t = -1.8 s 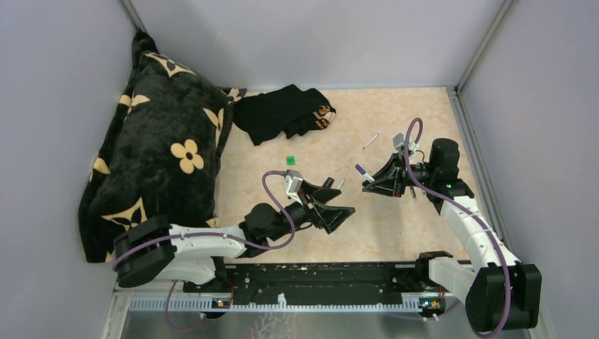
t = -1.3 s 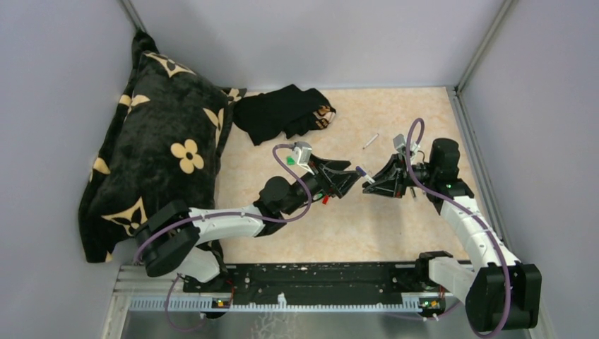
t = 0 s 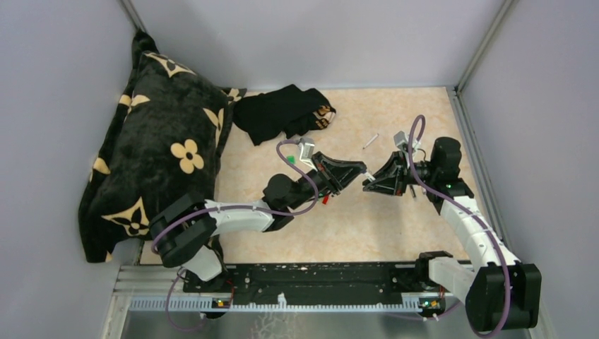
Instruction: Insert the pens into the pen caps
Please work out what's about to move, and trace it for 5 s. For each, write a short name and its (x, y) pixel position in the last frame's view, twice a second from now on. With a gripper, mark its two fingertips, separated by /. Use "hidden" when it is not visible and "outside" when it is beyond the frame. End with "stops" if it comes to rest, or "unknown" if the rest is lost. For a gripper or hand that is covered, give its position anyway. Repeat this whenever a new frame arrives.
white pen with blue cap: (371, 178) (371, 177) (369, 173) (369, 175) (370, 184) (370, 187) (370, 186) (372, 179) (387, 167) (399, 178) (398, 180)
robot's left gripper: (365, 166)/(365, 166) (363, 165)/(363, 165) (363, 164)/(363, 164) (364, 166)/(364, 166) (368, 166)/(368, 166) (370, 173)/(370, 173) (370, 176)/(372, 179) (360, 190)/(366, 204) (324, 193)/(339, 209) (310, 195)/(328, 209) (311, 197)/(328, 211)
robot's right gripper: (363, 186)/(363, 185) (362, 184)/(362, 184) (362, 182)/(362, 181) (363, 182)/(363, 181) (357, 188)/(357, 187) (359, 195)/(359, 194) (359, 194)/(359, 193) (360, 186)/(361, 185) (381, 175)/(382, 174) (395, 186)/(397, 185) (397, 185)/(401, 183)

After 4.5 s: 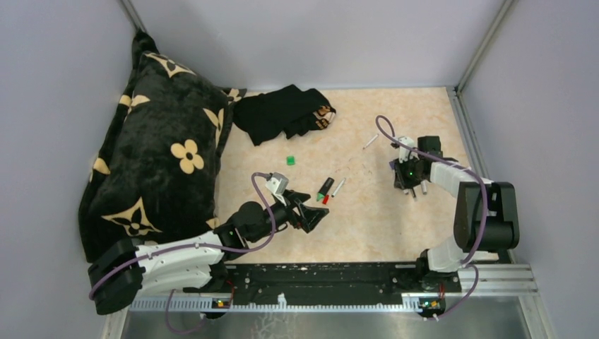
white pen with red tip: (371, 140) (371, 140) (371, 140) (371, 140) (371, 140) (371, 140) (371, 140) (370, 145) (368, 155) (366, 164) (364, 170)
robot's left gripper: (310, 195)/(328, 209) (311, 197)/(329, 211) (314, 189)/(333, 199) (322, 181)/(341, 189) (326, 184)/(338, 189) (312, 194)/(325, 200) (302, 199)/(315, 204) (302, 197)/(314, 202) (302, 197)/(314, 202) (310, 198)/(322, 206) (324, 204)/(334, 211)
robot's right gripper: (395, 185)/(398, 184) (397, 185)/(401, 184) (394, 166)/(399, 162) (377, 164)/(380, 158) (378, 168)/(383, 163) (373, 150)/(380, 149) (371, 135)/(378, 137) (368, 140)/(375, 141) (371, 140)/(375, 140) (371, 152)/(371, 152) (362, 165)/(362, 165)

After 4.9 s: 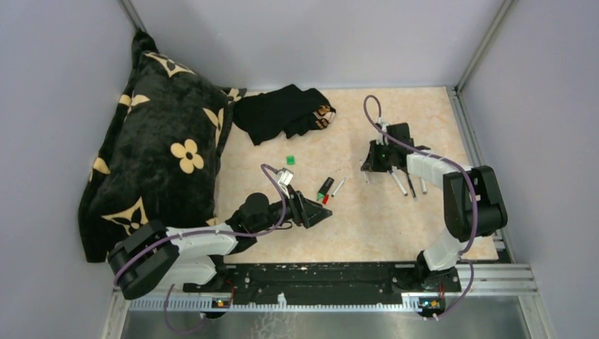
white pen with red tip: (364, 171) (361, 162) (357, 155) (353, 160) (342, 185) (340, 205) (349, 211) (354, 213) (355, 213) hidden (365, 206)
robot's left gripper: (322, 205)/(331, 212) (344, 187)/(354, 193) (357, 166)/(367, 169) (364, 165)/(364, 165) (339, 196)/(339, 196) (338, 221)/(338, 221) (341, 227)/(341, 227) (345, 226)/(345, 226) (345, 226)/(346, 226) (331, 203)/(340, 215) (321, 204)/(332, 210)
robot's right gripper: (363, 168)/(363, 168) (360, 150)/(360, 150) (357, 152)/(357, 152) (358, 153)/(358, 153) (362, 186)/(363, 167) (363, 215)/(357, 194) (358, 222)/(351, 210) (354, 221)/(350, 215) (351, 216)/(351, 215) (360, 212)/(360, 211) (363, 208)/(363, 207)

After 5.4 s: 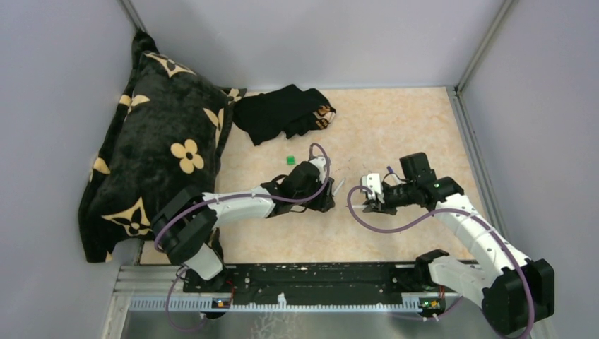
white pen with red tip: (365, 206) (365, 206) (365, 206) (365, 206) (365, 206) (365, 206) (365, 206) (364, 214) (363, 222) (361, 228) (359, 230)
robot's left gripper: (323, 200)/(334, 204) (322, 198)/(332, 202) (322, 200)/(329, 203) (326, 199)/(329, 200) (326, 199)/(329, 200) (324, 199)/(328, 201) (327, 199)/(327, 199) (322, 218)/(322, 218) (335, 239)/(335, 239) (340, 240)/(340, 240) (342, 240)/(342, 240)
robot's right gripper: (362, 208)/(362, 208) (363, 208)/(363, 208) (363, 208)/(362, 208) (363, 209)/(363, 208) (362, 209)/(362, 208) (363, 209)/(363, 209) (363, 209)/(363, 209) (363, 210)/(363, 209) (364, 223)/(364, 222) (362, 227)/(362, 227) (361, 229)/(361, 228)

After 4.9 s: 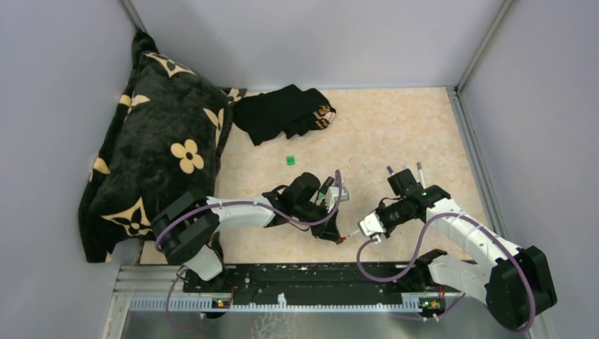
white pen with red tip: (359, 230) (359, 231) (359, 232) (360, 233) (359, 236) (358, 238) (356, 238) (357, 234) (362, 217) (372, 193) (386, 189)
red pen cap: (342, 239) (343, 239) (345, 239) (347, 241) (347, 243) (347, 243) (346, 243) (344, 240) (349, 219) (359, 190) (377, 183)
robot's left gripper: (341, 240)/(341, 240) (343, 240)/(343, 240) (344, 240)/(344, 240) (346, 241)/(346, 241) (347, 243)/(347, 243) (350, 243)/(350, 243) (351, 240)/(351, 240) (354, 217)/(356, 222) (330, 187)/(339, 202) (308, 189)/(322, 205) (302, 190)/(318, 205)
robot's right gripper: (361, 229)/(361, 228) (361, 229)/(361, 229) (360, 231)/(360, 230) (360, 233)/(359, 233) (359, 236)/(358, 236) (361, 237)/(361, 237) (362, 236)/(362, 236) (358, 234)/(358, 234) (364, 220)/(364, 220) (374, 197)/(374, 196) (392, 175)/(392, 175)

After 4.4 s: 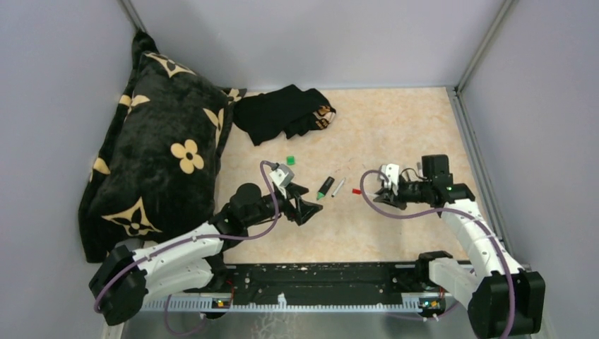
white pen with red tip: (370, 194) (384, 190) (399, 186) (407, 184) stops
red pen cap: (357, 191) (374, 184) (392, 177) (402, 174) (403, 175) hidden hidden hidden hidden hidden hidden
robot's left gripper: (308, 189)/(322, 205) (302, 190)/(318, 205) (302, 191)/(318, 206) (303, 192)/(319, 206) (310, 193)/(326, 207) (319, 185)/(335, 194) (329, 184)/(338, 188) (334, 184)/(341, 186) (335, 187)/(339, 189) stops
robot's right gripper: (373, 197)/(373, 197) (391, 175)/(392, 175) (405, 182)/(406, 181) (404, 183)/(408, 182) (394, 168)/(399, 165) (378, 168)/(384, 162) (378, 174)/(383, 166) stops

